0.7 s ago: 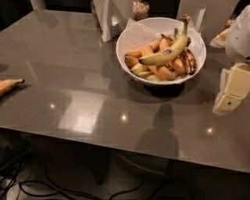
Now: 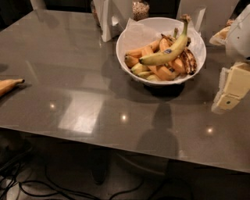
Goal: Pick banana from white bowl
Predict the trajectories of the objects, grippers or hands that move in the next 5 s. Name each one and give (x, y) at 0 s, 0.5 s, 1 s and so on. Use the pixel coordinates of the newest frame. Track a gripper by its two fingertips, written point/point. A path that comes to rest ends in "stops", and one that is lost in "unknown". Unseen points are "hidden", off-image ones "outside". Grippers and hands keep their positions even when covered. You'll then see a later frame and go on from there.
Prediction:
white robot gripper with cream fingers: (210, 41)/(216, 112) (194, 29)/(201, 101) (179, 17)/(190, 88) (168, 10)/(185, 79) (165, 10)/(186, 78) (165, 21)/(182, 69) (166, 32)/(179, 60) (164, 38)/(174, 62) (163, 42)/(172, 62) (164, 46)/(171, 63) (165, 49)/(171, 64)

